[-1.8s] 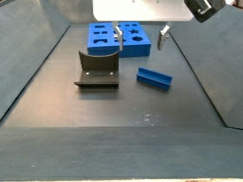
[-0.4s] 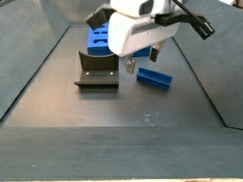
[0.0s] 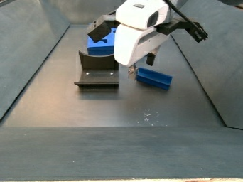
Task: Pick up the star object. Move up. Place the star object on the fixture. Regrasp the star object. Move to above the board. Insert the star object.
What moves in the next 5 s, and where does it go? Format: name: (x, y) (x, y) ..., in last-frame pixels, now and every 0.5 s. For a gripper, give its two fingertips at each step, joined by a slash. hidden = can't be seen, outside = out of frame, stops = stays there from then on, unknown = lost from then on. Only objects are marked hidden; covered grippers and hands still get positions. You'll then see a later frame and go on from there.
blue star-shaped peg: (154, 79) (154, 79) (154, 79) (155, 79) (155, 78) (156, 71) (157, 63) (159, 50) (162, 33) (161, 30) (150, 51)
gripper: (134, 78)/(149, 65) (145, 79)/(158, 66) (147, 82)/(158, 69) (151, 83)/(156, 77) (152, 82)/(156, 76) (150, 79)/(155, 73) (152, 68)/(157, 62) (154, 54)/(159, 49) (158, 37)/(163, 32) (155, 39)/(164, 35) (137, 60)/(151, 57)

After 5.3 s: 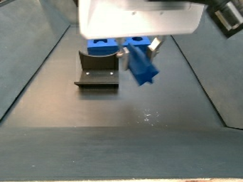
blue star-shaped peg: (141, 64) (123, 69) (100, 26) (96, 22) (97, 40) (98, 57) (98, 64) stops
gripper: (127, 68)/(144, 66) (110, 66)/(127, 66) (92, 27)/(108, 28) (89, 24)/(104, 23) (91, 42)/(106, 42) (92, 62)/(104, 62) (91, 66)/(104, 66) (81, 57)/(110, 57) (77, 38)/(109, 38) (76, 14)/(109, 12) (80, 6)/(111, 3)

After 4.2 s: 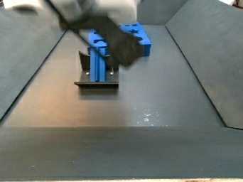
gripper: (76, 30)/(109, 29) (79, 8)/(111, 6) (80, 7)/(111, 4) (80, 9)/(111, 4) (80, 8)/(112, 4) (80, 6)/(113, 4) (79, 5)/(113, 3) (82, 19)/(115, 16) (85, 40)/(115, 37) (87, 56)/(115, 54) (86, 62)/(113, 60)

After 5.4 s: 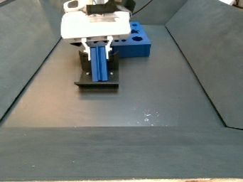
blue star-shaped peg: (99, 63) (106, 43) (113, 23) (119, 5) hidden hidden hidden hidden hidden hidden (128, 0)
gripper: (94, 60)/(107, 59) (101, 42)/(114, 41) (106, 22)/(121, 20) outside outside outside outside outside outside outside outside

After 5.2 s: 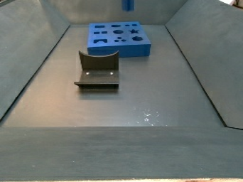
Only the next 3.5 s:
blue star-shaped peg: (128, 0) (129, 7) (131, 12) (133, 16) (134, 20) (133, 27) (133, 32) (132, 33)
gripper: outside (124, 1)/(134, 0) (127, 11)/(136, 12) (131, 11)/(140, 12) (130, 14)/(138, 15) (129, 22)/(137, 23) (129, 27)/(137, 28) (129, 27)/(137, 28)

